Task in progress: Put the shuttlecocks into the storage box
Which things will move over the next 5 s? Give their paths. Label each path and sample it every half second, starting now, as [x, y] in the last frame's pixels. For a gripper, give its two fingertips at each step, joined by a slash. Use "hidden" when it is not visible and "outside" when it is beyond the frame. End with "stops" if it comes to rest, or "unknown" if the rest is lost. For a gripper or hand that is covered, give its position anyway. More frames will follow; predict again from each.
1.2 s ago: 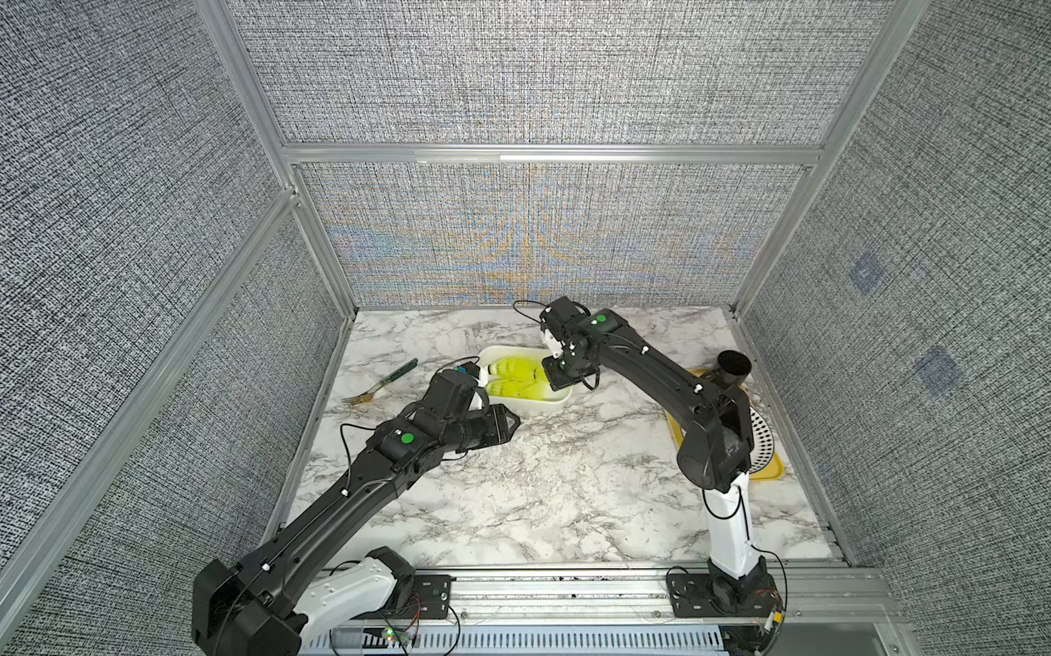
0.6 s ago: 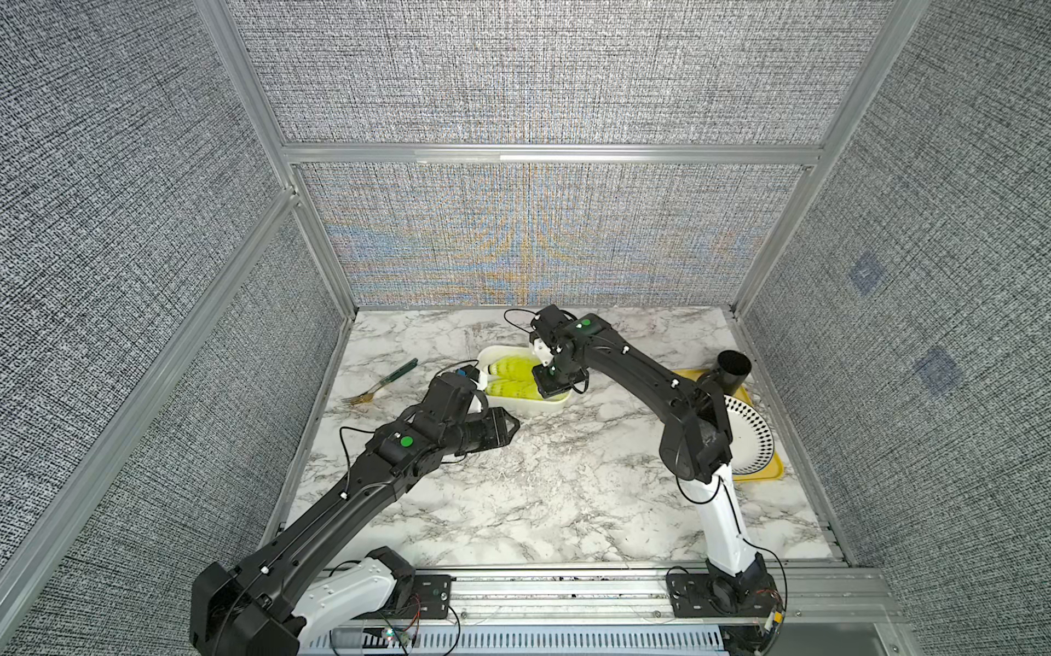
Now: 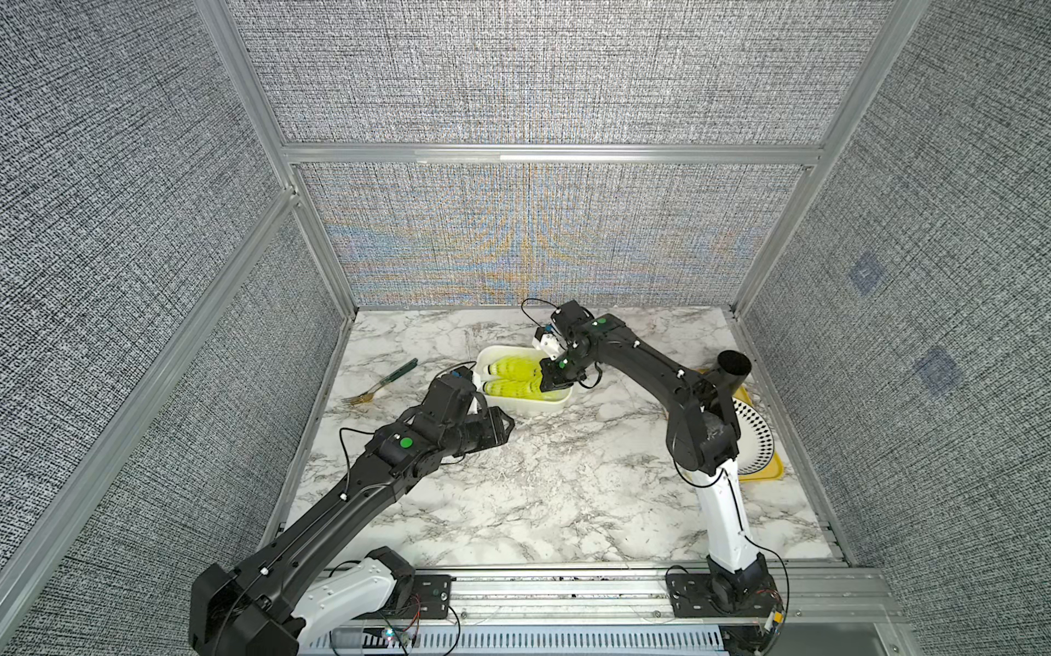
robot's left gripper: [492, 428]/[513, 422] [488, 412]/[514, 403] [493, 407]/[518, 397] [493, 412]/[519, 402] [491, 414]/[517, 404] [488, 418]/[514, 408] [475, 419]/[514, 405] [443, 420]/[487, 408] [392, 435]/[439, 419] [371, 428]/[415, 413] [364, 405]/[406, 393]
robot's right gripper: [541, 389]/[541, 389] [535, 389]/[535, 389] [532, 391]/[532, 391] [528, 390]/[533, 390] [533, 386]/[543, 385] [539, 381]/[548, 380] [550, 368]/[570, 366] [582, 371]/[618, 366] [658, 385]/[703, 391] [686, 399]/[729, 411] [686, 391]/[727, 400]

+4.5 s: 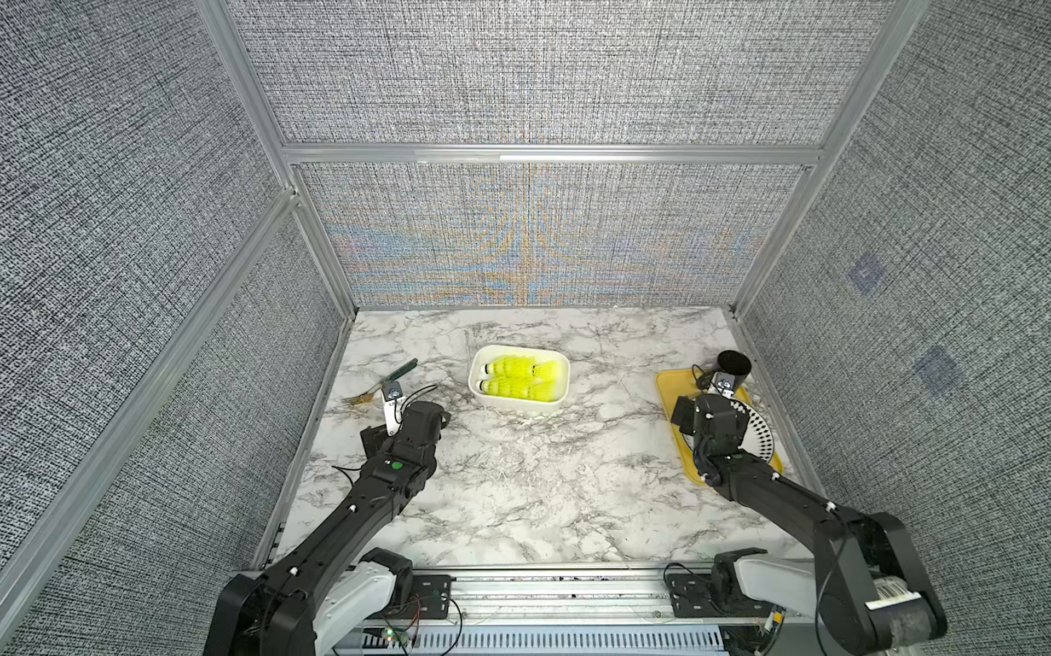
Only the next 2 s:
robot's left gripper: [371, 428]/[415, 413] [364, 405]/[406, 393] [371, 410]/[412, 400] [380, 392]/[421, 386] [381, 392]/[422, 387]

